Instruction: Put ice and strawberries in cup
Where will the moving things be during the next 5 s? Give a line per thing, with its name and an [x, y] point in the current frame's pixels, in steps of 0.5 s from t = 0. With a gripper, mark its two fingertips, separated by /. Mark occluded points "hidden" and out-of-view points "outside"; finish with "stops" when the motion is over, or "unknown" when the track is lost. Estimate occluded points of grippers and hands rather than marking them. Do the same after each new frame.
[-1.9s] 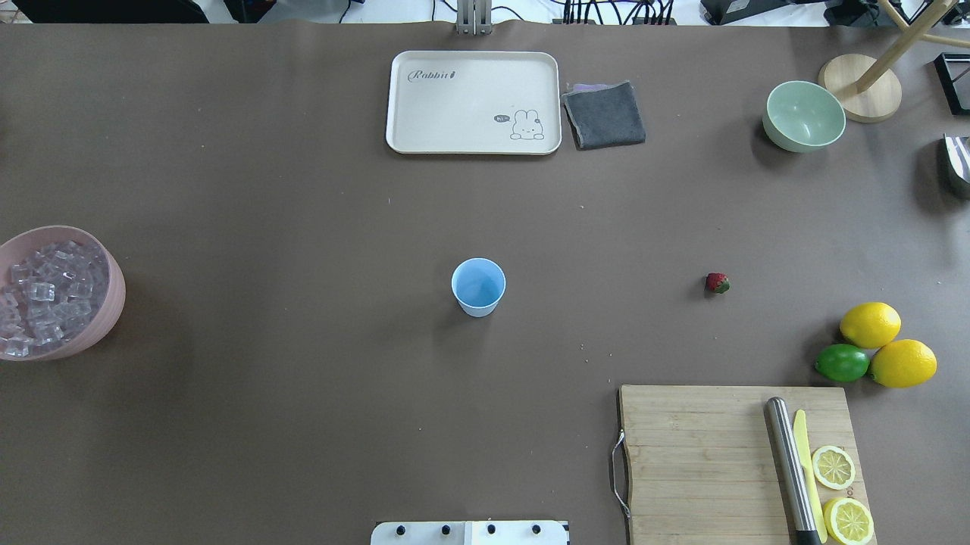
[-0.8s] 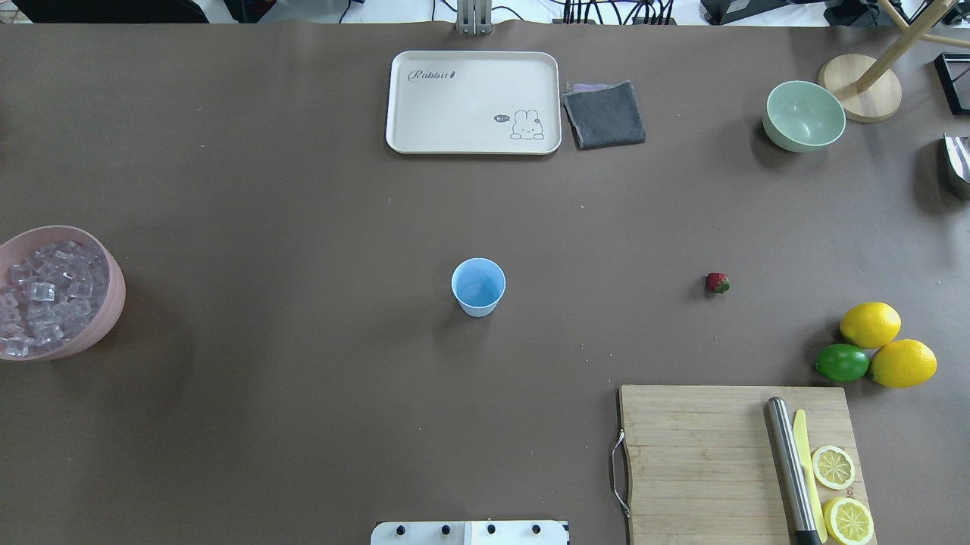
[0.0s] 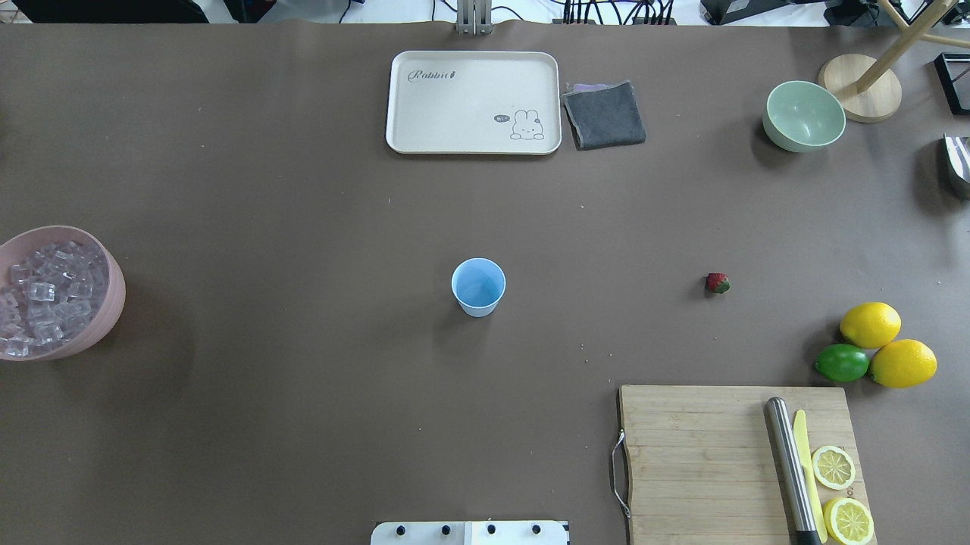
robot's left gripper: outside outside outside outside outside/[17, 264] [2, 268]/[58, 276] [14, 269]/[60, 277] [4, 270]/[61, 279] [5, 266]/[61, 275] [12, 268]/[59, 275] [24, 281]/[70, 290]

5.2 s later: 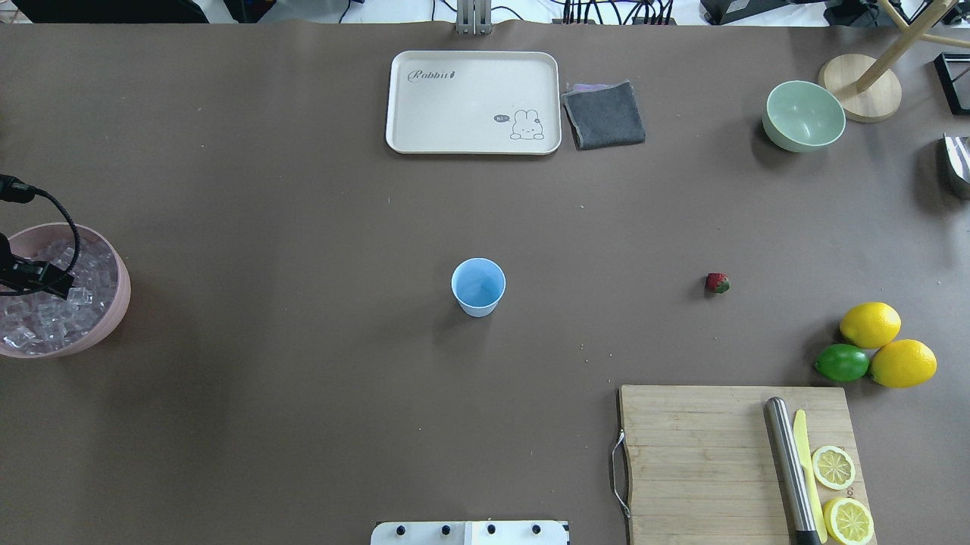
robot's left gripper: [24, 284]/[70, 293] [26, 285]/[72, 294] [36, 283]/[75, 290] [40, 280]/[79, 287] [26, 273]/[68, 281] [28, 277]/[69, 285] [44, 286]/[84, 295] [44, 289]/[85, 298] [45, 291]/[84, 299] [56, 295]/[77, 299] [55, 298]/[83, 305]

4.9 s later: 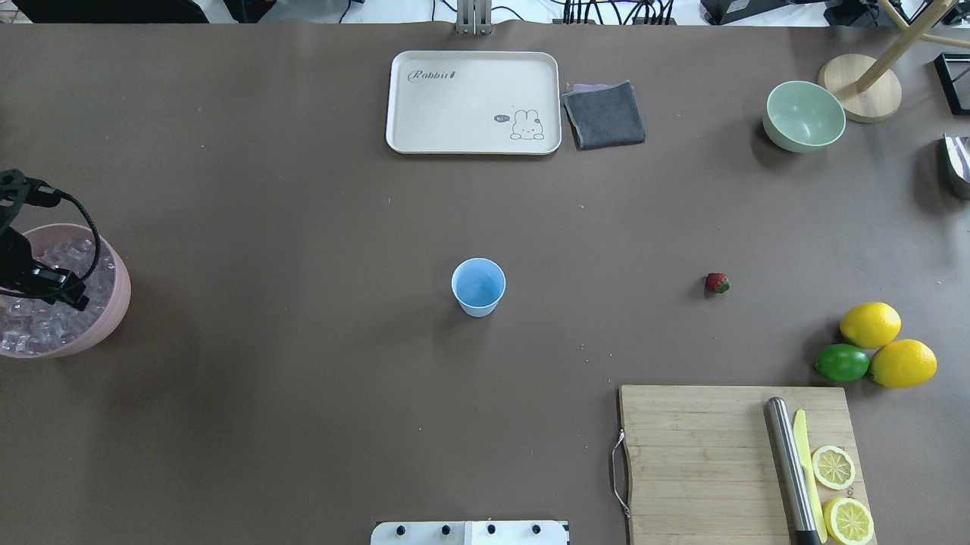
clear ice cube: [74, 306] [73, 307] [71, 303] [35, 255] [27, 212] [150, 198] [331, 268] [443, 294] [474, 279] [474, 289] [476, 291]
robot's left gripper: [55, 298]/[83, 304] [59, 299]/[83, 305] [67, 300]/[82, 304] [51, 270]/[66, 274] [7, 191]/[23, 196] [147, 188]/[161, 189] [333, 265]/[347, 266] [437, 285]/[453, 285] [467, 269]/[482, 269] [474, 267]/[490, 267] [445, 262]/[492, 260]

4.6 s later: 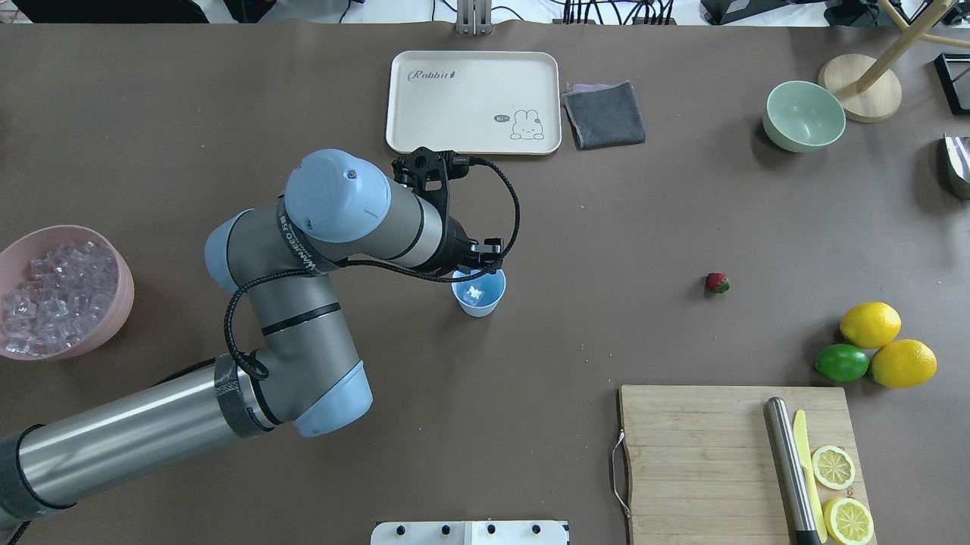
robot's left gripper: [473, 267]/[492, 267] [423, 249]/[473, 245] [272, 186]/[319, 187] [89, 179]/[132, 187] outside/[38, 238] outside/[18, 264] outside/[29, 289] [6, 294]/[48, 303] outside/[41, 326] outside/[40, 333] [3, 327]/[43, 337]
robot's right gripper: outside outside outside [950, 194]/outside [945, 195]/outside [944, 197]/outside [940, 199]/outside [936, 200]/outside [937, 202]/outside [940, 206]/outside [942, 209]/outside

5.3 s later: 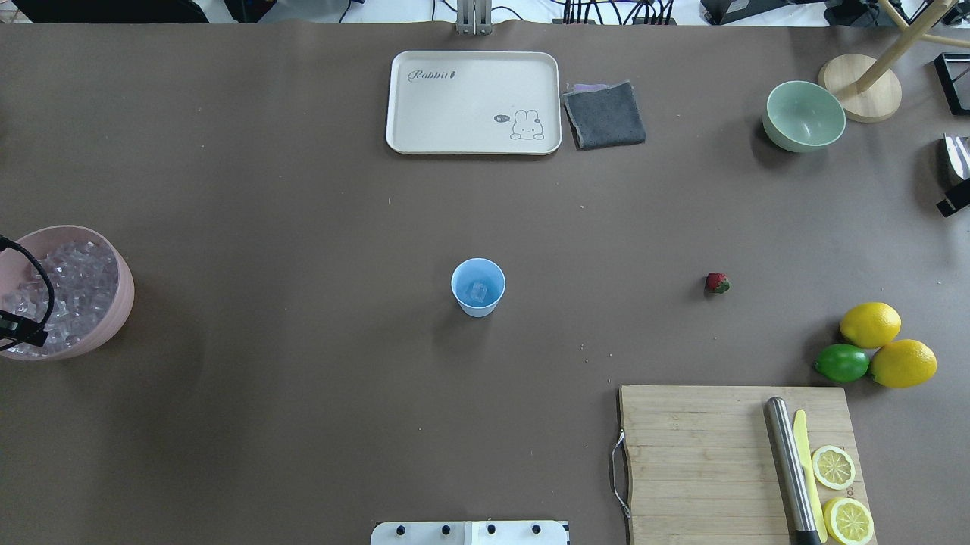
clear ice cube: [30, 342] [30, 342] [30, 342] [30, 344] [32, 342] [10, 312] [66, 223] [207, 218] [334, 244] [396, 261] [457, 278]
robot's left gripper: [4, 328]/[41, 338] [5, 330]/[40, 339] [8, 332]/[40, 340] [19, 335]/[37, 340] [22, 334]/[40, 339] outside/[17, 311] [38, 207]/[58, 213] [206, 193]/[224, 195] [352, 243]/[370, 244] [443, 267]/[460, 268] [472, 279]/[489, 280]

